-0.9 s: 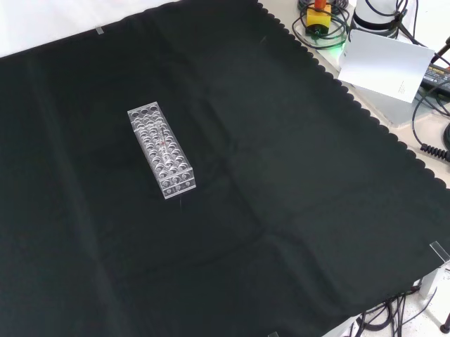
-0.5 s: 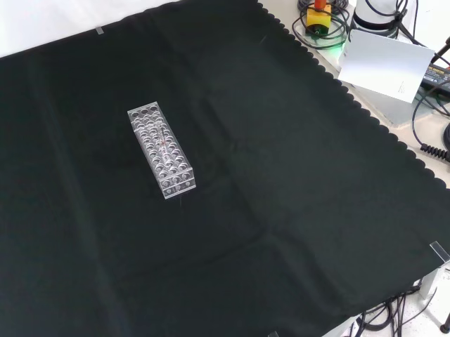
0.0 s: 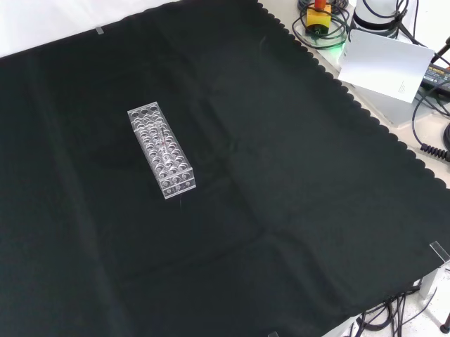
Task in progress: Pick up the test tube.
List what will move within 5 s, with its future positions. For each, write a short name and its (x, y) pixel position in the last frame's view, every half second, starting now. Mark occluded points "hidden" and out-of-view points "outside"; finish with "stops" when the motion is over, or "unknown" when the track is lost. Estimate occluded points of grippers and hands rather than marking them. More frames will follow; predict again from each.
robot's hand: outside outside outside (169, 32) (153, 63) (149, 93) (158, 107) (156, 123) (163, 137) (171, 137) (169, 136)

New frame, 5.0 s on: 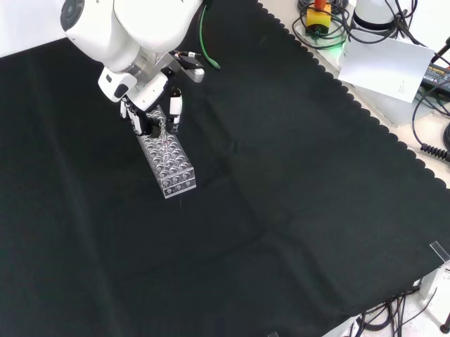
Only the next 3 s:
clear test tube: (165, 146) (163, 146) (162, 146) (161, 141) (159, 134) (156, 125) (152, 115)
robot's hand: (169, 136) (164, 134) (160, 140) (164, 136) (162, 130) (160, 120) (154, 103)

